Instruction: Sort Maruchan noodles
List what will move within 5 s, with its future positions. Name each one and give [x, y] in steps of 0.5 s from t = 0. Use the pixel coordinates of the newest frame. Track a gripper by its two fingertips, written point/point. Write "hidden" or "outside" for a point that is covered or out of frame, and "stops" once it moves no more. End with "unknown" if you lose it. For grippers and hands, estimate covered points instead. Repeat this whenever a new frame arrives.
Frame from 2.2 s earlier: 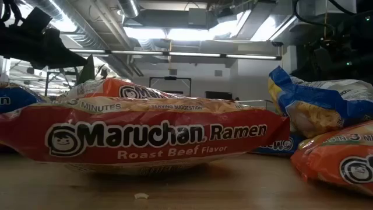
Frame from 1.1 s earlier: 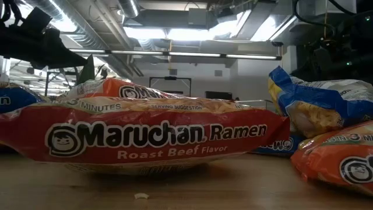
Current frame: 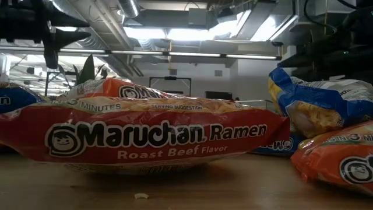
blue ramen packet: [13, 111] [13, 111] [13, 111] [13, 111] [13, 111] [13, 112] [13, 113] [10, 120] [12, 110] [47, 64] [109, 32]
robot's left gripper: [92, 32]/[91, 25] [88, 14]/[86, 5] outside outside [57, 54]/[49, 29] [37, 101]/[25, 75] [7, 113]/outside [7, 118]/outside [10, 98]/[7, 90] [70, 69]/[70, 66] [135, 26]/[135, 24]
robot's right gripper: [278, 65]/[281, 80] [278, 67]/[283, 81] [278, 66]/[283, 82] [278, 67]/[282, 84] [280, 74]/[283, 91] [280, 74]/[283, 91] [280, 75]/[283, 92] stops

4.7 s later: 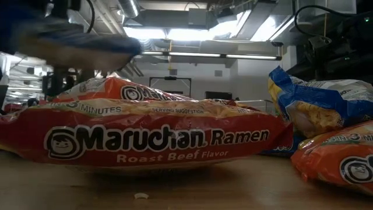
blue ramen packet: [64, 42] [139, 25] [154, 57] hidden hidden hidden hidden hidden hidden hidden hidden
robot's left gripper: [104, 54]/[105, 52] [143, 25]/[143, 24] [149, 53]/[149, 52] [153, 68]/[154, 68] [152, 82]/[153, 82] [155, 101]/[156, 100] [154, 112]/[155, 111] [159, 107]/[163, 106] [153, 77]/[157, 74] [109, 47]/[107, 37] [48, 30]/[32, 11]

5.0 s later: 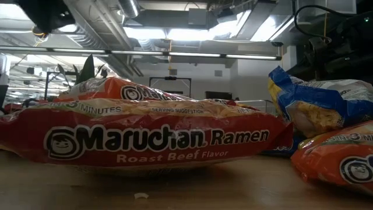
red ramen packet: hidden hidden hidden hidden hidden hidden [26, 71] [89, 51] [150, 44] [187, 47] [187, 66]
robot's left gripper: [48, 30]/[32, 11] [8, 56]/outside outside outside outside outside [8, 55]/[8, 55] [101, 30]/[101, 30] [164, 24]/[164, 24] [187, 30]/[187, 30] [184, 48]/[184, 48]

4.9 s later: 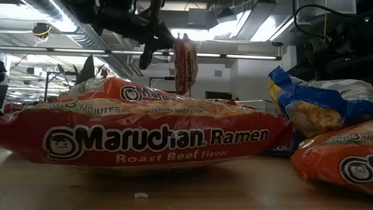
red ramen packet: [185, 64] [193, 72] [201, 79] [206, 84] [206, 84] [207, 84] [212, 86] [211, 89] [218, 99] stops
robot's left gripper: [184, 46]/[184, 46] [193, 44]/[193, 44] [202, 62]/[202, 62] [205, 70]/[205, 70] [206, 66]/[206, 66] [206, 69]/[206, 69] [212, 70]/[212, 70] [209, 77]/[209, 77] [208, 76]/[211, 67] [204, 11]/[202, 1] outside
robot's right gripper: [280, 78]/[284, 94] [280, 79]/[284, 93] [280, 79]/[284, 93] [280, 79]/[284, 93] [280, 79]/[284, 93] [280, 79]/[284, 93] [280, 79]/[284, 93] [280, 79]/[284, 93] [280, 79]/[284, 93] [276, 48]/[276, 61] [245, 41]/[242, 52]

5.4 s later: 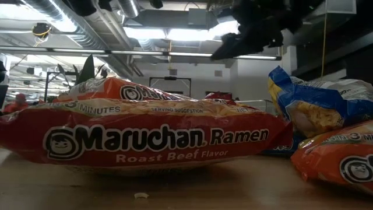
red ramen packet: [220, 101] [220, 101] [220, 101] [219, 102] [219, 103] [213, 100] [206, 96] [197, 94] [186, 97] [192, 97] [189, 100]
robot's right gripper: [222, 52]/[212, 55] [224, 79]/[207, 75] [220, 95]/[200, 84] [212, 107]/[200, 95] [210, 104]/[205, 99] [203, 90]/[202, 90] [191, 67]/[191, 67] [190, 70]/[190, 70] [177, 79]/[177, 79] [182, 81]/[182, 81] [176, 82]/[176, 82]

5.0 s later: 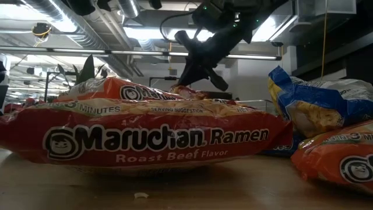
robot's left gripper: outside outside outside outside outside outside outside [183, 5]/outside stops
robot's right gripper: [176, 82]/[176, 82] [193, 97]/[193, 98] [203, 102]/[212, 108] [209, 87]/[208, 87] [196, 100]/[196, 99] [210, 118]/[208, 117] [214, 85]/[213, 86] [221, 99]/[221, 97] [211, 97]/[213, 94] [231, 107]/[230, 108] [218, 106]/[218, 106]

